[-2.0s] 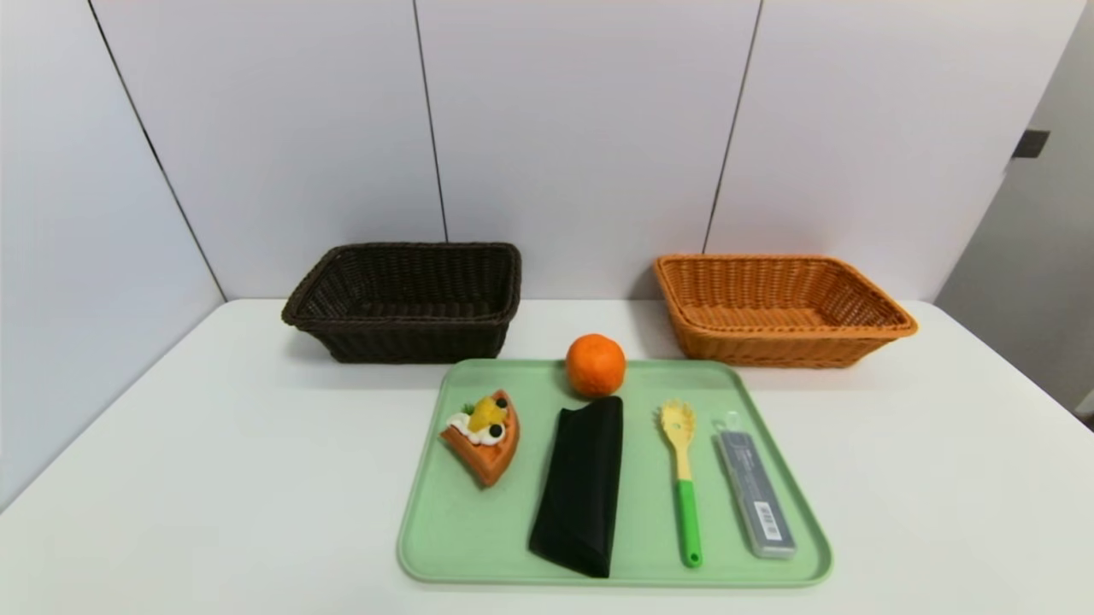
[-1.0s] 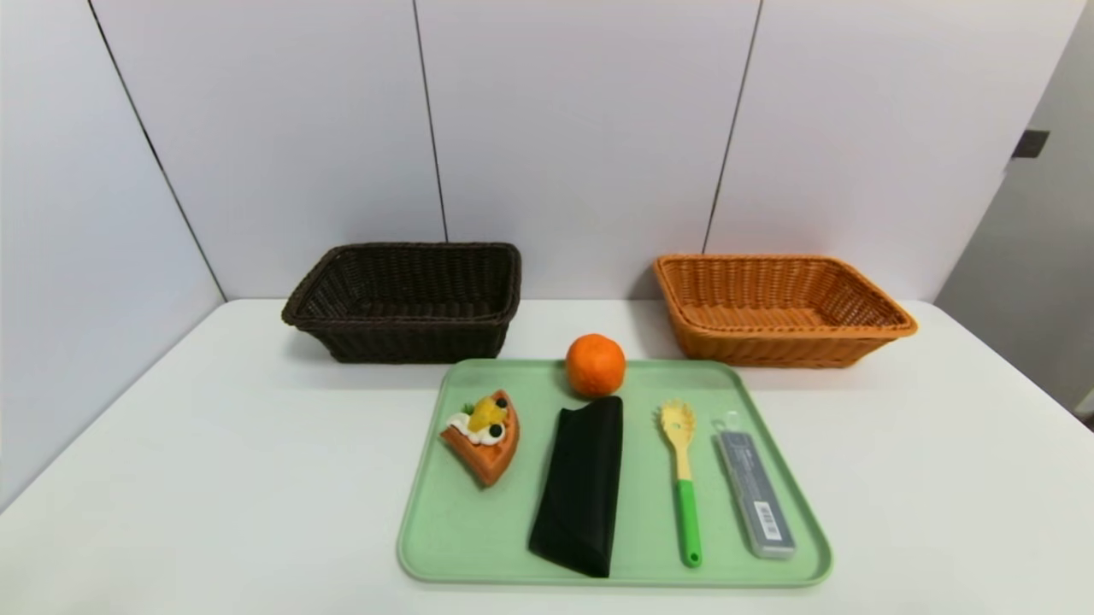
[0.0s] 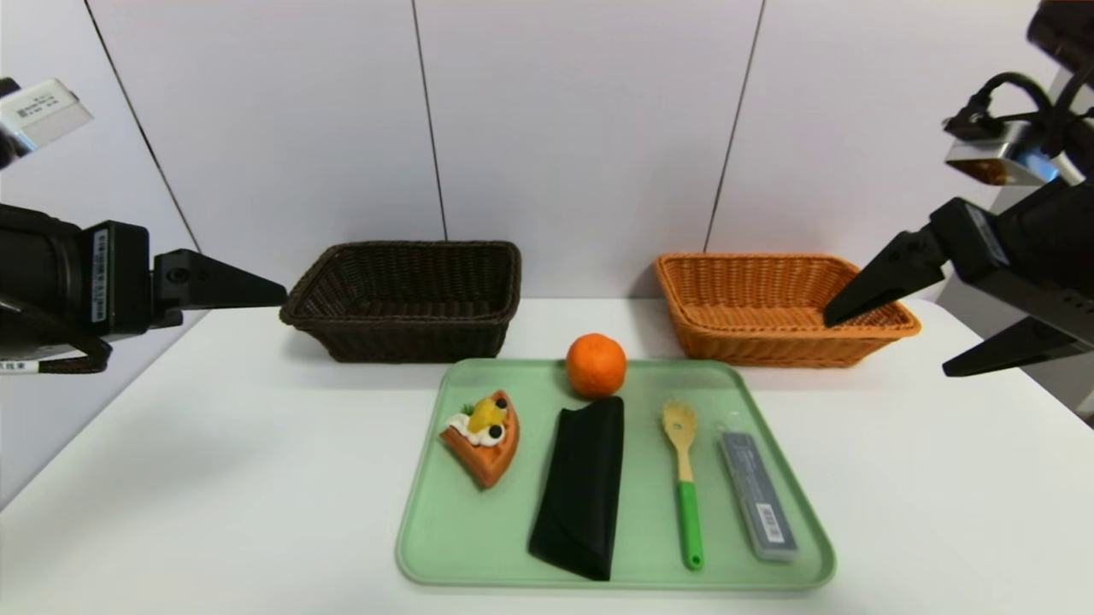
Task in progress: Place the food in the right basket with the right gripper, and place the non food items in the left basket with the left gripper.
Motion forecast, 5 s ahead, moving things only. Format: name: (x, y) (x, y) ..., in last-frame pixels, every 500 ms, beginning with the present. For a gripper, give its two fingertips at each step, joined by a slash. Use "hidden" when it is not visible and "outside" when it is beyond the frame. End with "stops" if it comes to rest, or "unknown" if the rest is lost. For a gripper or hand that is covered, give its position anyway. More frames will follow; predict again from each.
left gripper: (285, 296)/(176, 313) (309, 334)/(200, 345) (316, 364)/(208, 371) (316, 391)/(207, 393) (311, 404)/(200, 406) (308, 417)/(197, 418) (305, 428)/(194, 427) (303, 437)/(192, 434) (295, 455)/(184, 449) stops
right gripper: (826, 319)/(944, 371) (753, 398)/(878, 430) (654, 402)/(775, 440) (542, 370)/(652, 425) (466, 356)/(564, 423) (443, 368)/(534, 431) (439, 391)/(528, 433) (428, 415)/(521, 431) (442, 444)/(523, 422) (449, 459)/(523, 419) (455, 458)/(523, 417)

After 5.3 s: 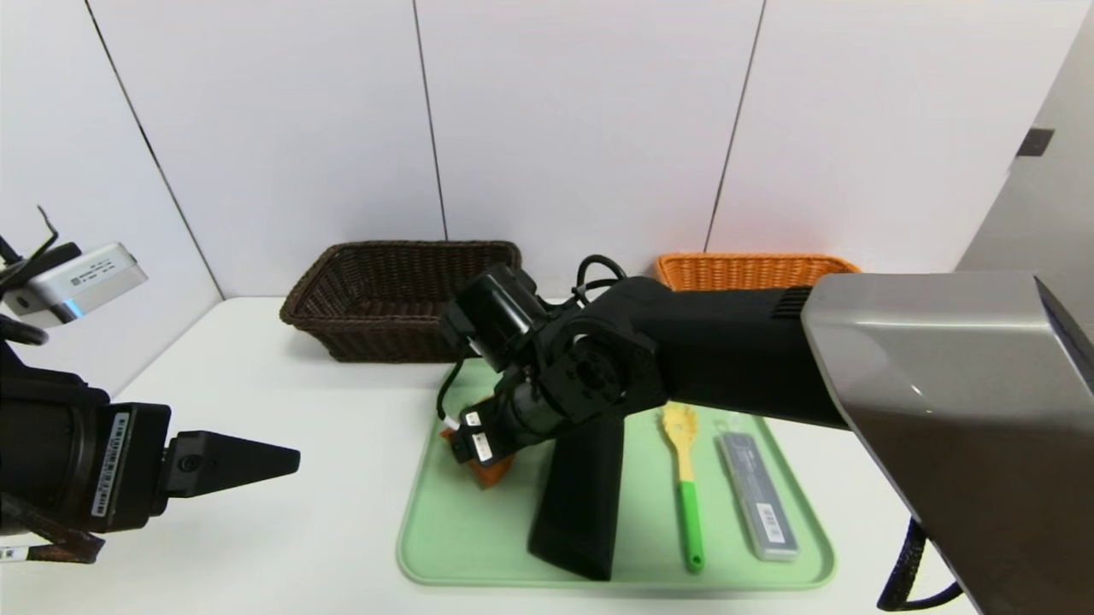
toy waffle slice with toppings: (484, 437) (485, 437) (490, 434) (497, 420) (539, 354) (693, 226) (782, 226) (792, 267) (784, 296) stops
left gripper: (299, 460)/(188, 453) (304, 470)/(193, 461) (305, 475)/(194, 467) (306, 477)/(195, 468) (307, 477)/(196, 468) (314, 469)/(204, 460) (318, 478)/(209, 468) (321, 481)/(211, 471) (323, 486)/(213, 474) stops
right gripper: (458, 456)/(523, 415) (456, 454)/(519, 417) (468, 451)/(510, 422) (474, 435)/(518, 407) (511, 359)/(561, 339) (661, 226)/(711, 213) (751, 225)/(799, 216) (763, 262)/(808, 256) (756, 291)/(799, 286) (747, 289)/(812, 292) (741, 253)/(823, 260)

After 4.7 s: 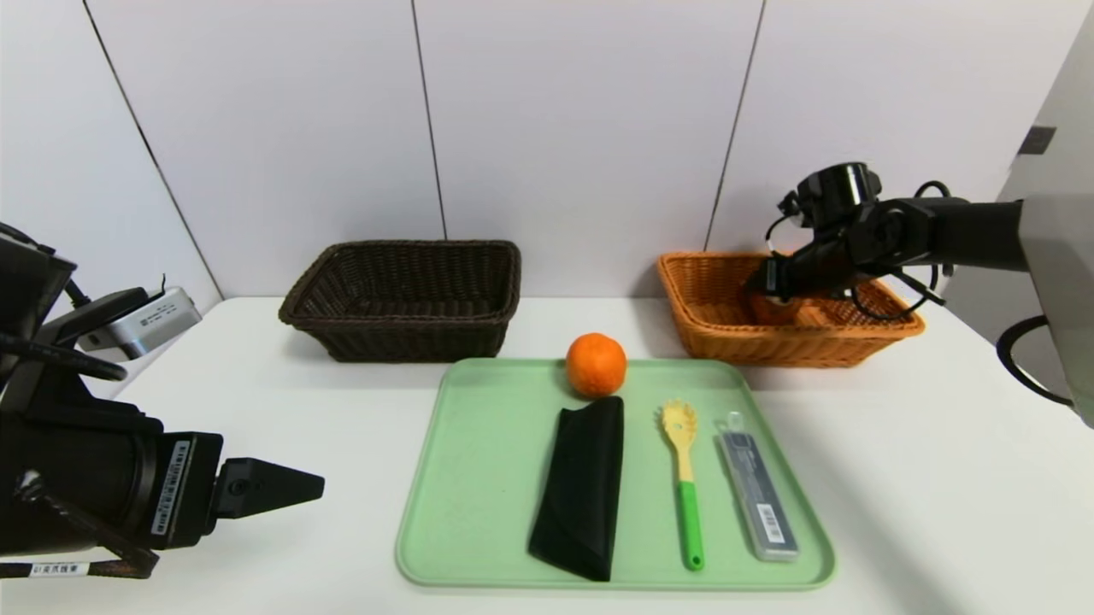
orange fruit: (597, 364) (597, 364) (597, 364) (597, 364) (597, 364) (597, 364) (597, 364) (597, 364) (597, 364) (594, 362) (589, 324)
left gripper: (325, 487)/(215, 475) (322, 492)/(212, 480) (306, 489)/(197, 478) (263, 495)/(157, 488) (235, 528)/(132, 514) (231, 529)/(131, 513) (240, 520)/(141, 505) (247, 521)/(148, 507) (249, 523)/(150, 508) (248, 529)/(149, 513) (247, 542)/(149, 526)
right gripper: (744, 287)/(817, 294) (740, 236)/(827, 243) (629, 253)/(721, 268) (567, 323)/(665, 335) (541, 349)/(638, 358) (544, 356)/(635, 363) (553, 354)/(638, 361) (551, 354)/(633, 362) (559, 358)/(628, 364) (564, 358)/(624, 364) (554, 317)/(620, 326)

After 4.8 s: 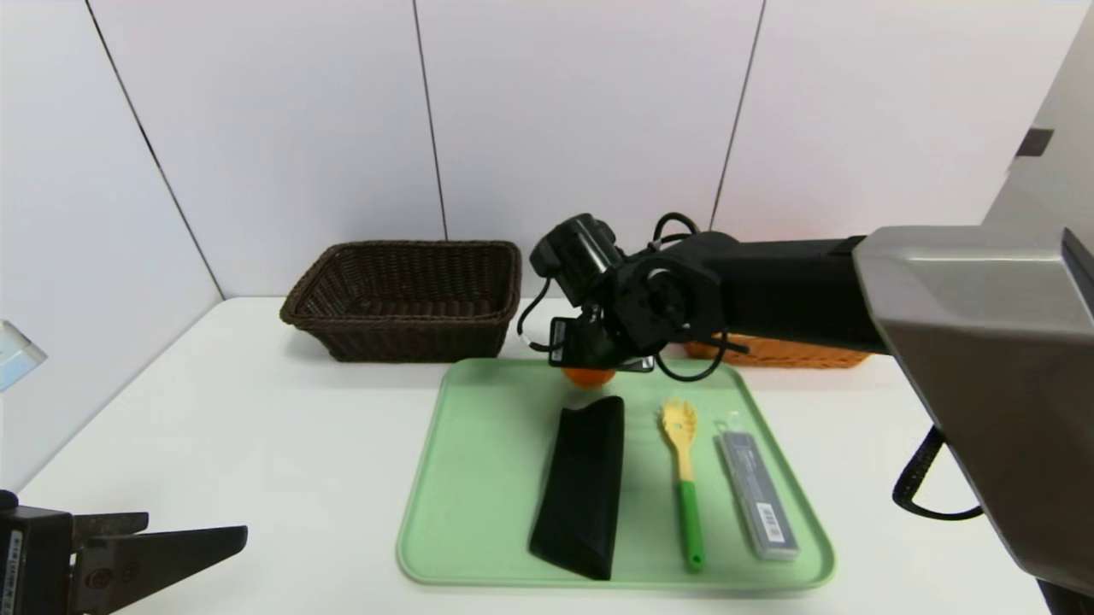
orange fruit: (588, 355) (589, 277) (705, 184) (744, 214) (730, 267) (718, 297) stops
left gripper: (246, 536)/(149, 521) (249, 551)/(149, 532) (251, 543)/(152, 524) (251, 536)/(154, 517) (255, 539)/(157, 520) (263, 539)/(163, 521) (269, 535)/(170, 518) (278, 518)/(177, 502) (300, 462)/(196, 454) (322, 406)/(214, 406) (418, 386)/(315, 382)
right gripper: (557, 350)/(619, 357) (549, 268)/(622, 279) (663, 174)/(738, 187) (707, 205)/(775, 216) (698, 258)/(760, 268) (689, 288)/(747, 296) (689, 287)/(750, 297) (699, 282)/(771, 295) (730, 272)/(822, 291) (761, 261)/(873, 288) (843, 310)/(954, 336)

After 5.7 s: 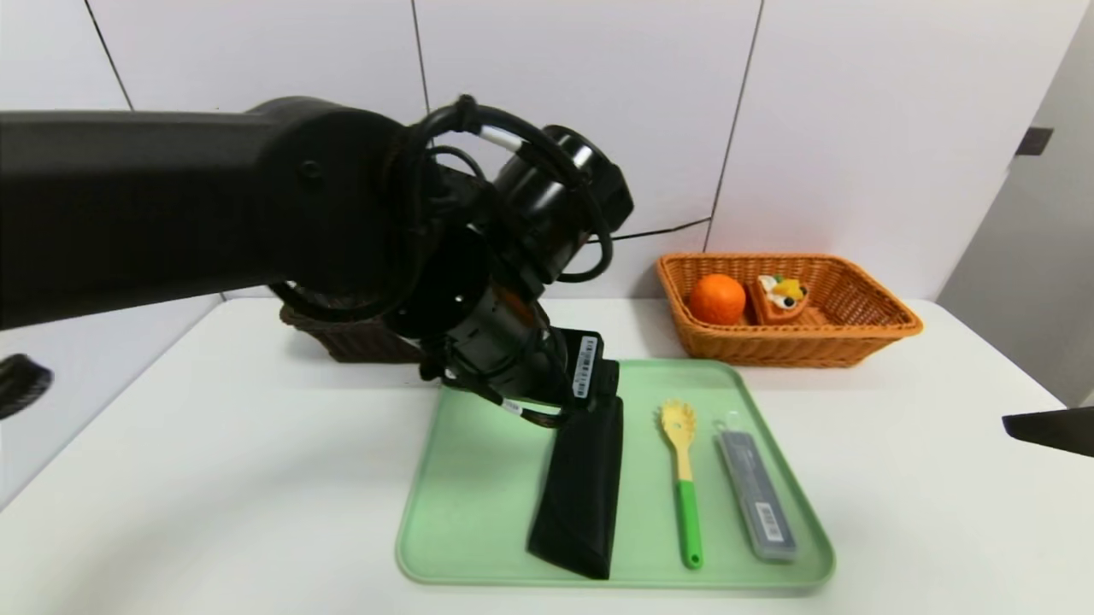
black glasses case: (581, 489) (581, 489) (581, 489) (583, 487) (586, 486) (585, 478) (535, 370) (485, 262) (436, 252) (386, 250) (382, 260)
left gripper: (612, 383)/(525, 366) (646, 447)/(534, 423) (648, 465)/(540, 436) (635, 469)/(551, 446) (622, 473)/(562, 455) (607, 469)/(569, 458) (555, 359)/(515, 361) (504, 248)/(462, 264) (453, 241)/(415, 258) (402, 241)/(368, 258) (398, 250)/(366, 267)
right gripper: (1003, 424)/(1092, 444) (997, 437)/(1092, 456) (1003, 461)/(1092, 477) (1009, 469)/(1092, 484) (1015, 476)/(1092, 491) (1020, 483)/(1092, 497) (1018, 483)/(1092, 496) (1016, 482)/(1092, 495) (1003, 480)/(1092, 495) (991, 479)/(1092, 494) (985, 491)/(1092, 507)

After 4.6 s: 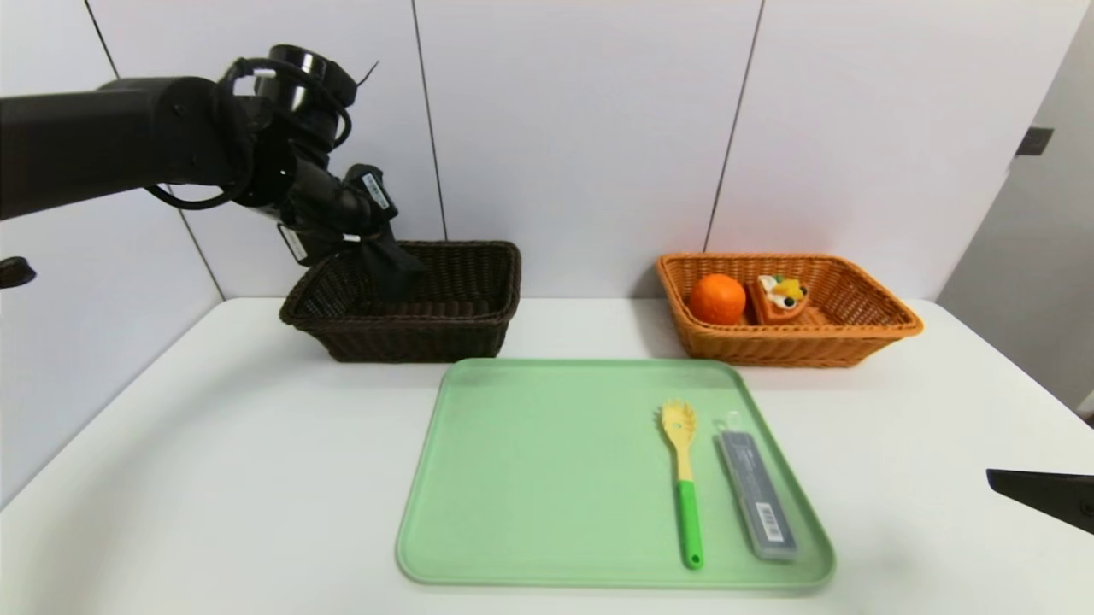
black glasses case: (376, 249) (383, 262) (390, 276) (392, 299) (393, 316) (393, 316) hidden hidden (393, 316) stops
left gripper: (391, 241)/(359, 258) (400, 252)/(367, 270) (407, 256)/(372, 278) (411, 220)/(351, 266) (457, 203)/(365, 258) (605, 254)/(469, 281) (697, 360)/(572, 369) (754, 444)/(640, 441) (740, 485)/(636, 482) (732, 496)/(634, 493) (703, 505)/(667, 503)
right gripper: (988, 478)/(1092, 494) (984, 494)/(1091, 510) (981, 508)/(1089, 525) (981, 510)/(1089, 528) (983, 512)/(1090, 529) (986, 506)/(1092, 519) (978, 493)/(1090, 481) (971, 489)/(1086, 462) (968, 504)/(1082, 478) (968, 515)/(1082, 488) (966, 525)/(1081, 498)

